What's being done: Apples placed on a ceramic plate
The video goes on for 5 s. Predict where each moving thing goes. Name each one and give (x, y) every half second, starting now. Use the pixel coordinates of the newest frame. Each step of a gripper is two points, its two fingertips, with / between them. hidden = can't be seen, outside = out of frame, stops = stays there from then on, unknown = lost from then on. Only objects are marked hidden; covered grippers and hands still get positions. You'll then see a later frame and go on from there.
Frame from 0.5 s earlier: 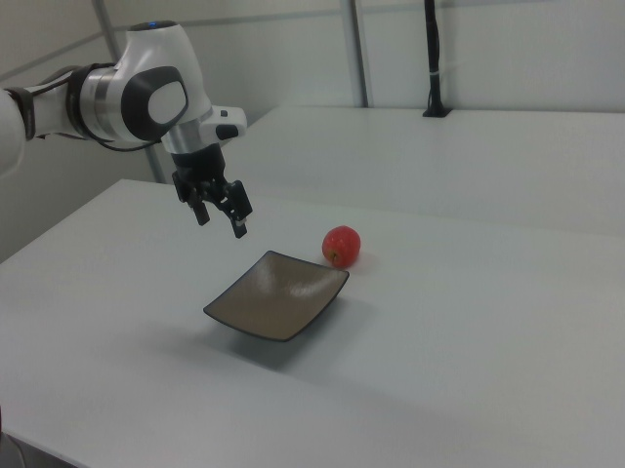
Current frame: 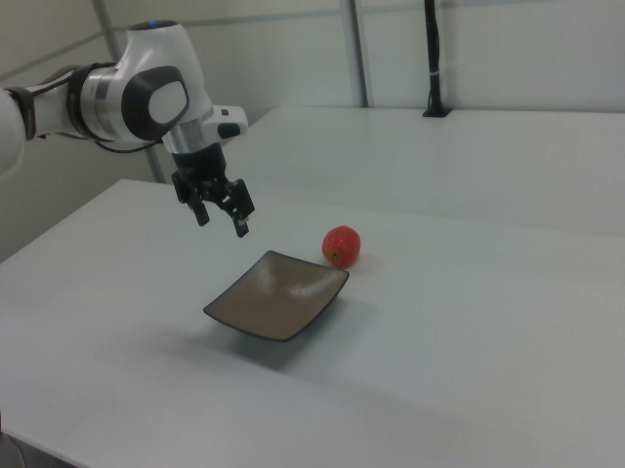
red apple: (341, 247) (341, 247) (341, 247) (342, 247) (345, 248) (353, 249) (336, 240) (319, 231) (304, 231) (295, 258) (287, 285)
gripper: (244, 234)/(208, 224) (272, 224)/(237, 214) (331, 222)/(296, 215) (353, 231)/(319, 230) (361, 246)/(329, 245) (364, 248)/(333, 248) (362, 244)/(340, 244) (355, 215)/(333, 215) (302, 232)/(277, 233) (277, 253)/(238, 256) (271, 252)/(231, 254)

